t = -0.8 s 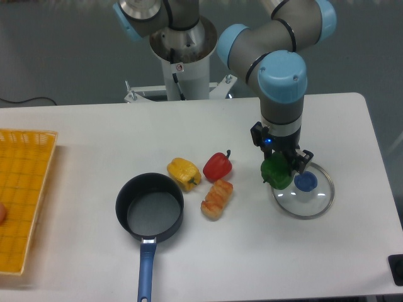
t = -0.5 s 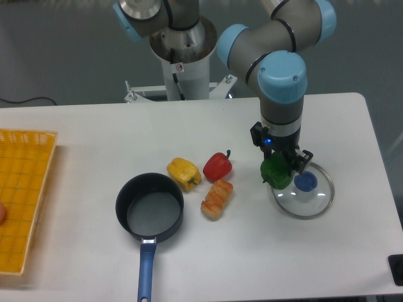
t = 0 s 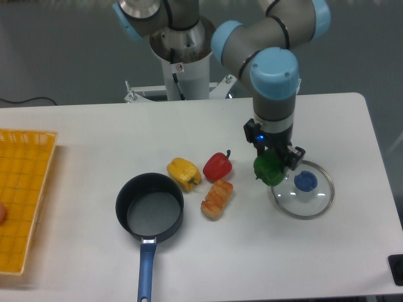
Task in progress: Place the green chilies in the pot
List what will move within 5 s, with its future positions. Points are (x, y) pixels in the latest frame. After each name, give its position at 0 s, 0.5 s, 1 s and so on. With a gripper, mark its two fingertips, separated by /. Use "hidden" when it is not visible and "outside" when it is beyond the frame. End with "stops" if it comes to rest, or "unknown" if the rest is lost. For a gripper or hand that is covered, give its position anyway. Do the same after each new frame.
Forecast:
green pepper: (269, 169) (241, 167) (211, 170) (189, 176) (181, 182) (174, 193) (161, 200) (152, 204) stops
gripper: (281, 169)/(268, 160) (254, 161)/(241, 152) (218, 168)/(206, 160) (194, 174)/(182, 166) (193, 177)/(180, 169) (185, 190)/(172, 182) (165, 202)/(152, 195) (157, 206)/(146, 198) (156, 208)/(143, 200) (162, 211)/(136, 193) (164, 208)/(138, 190)

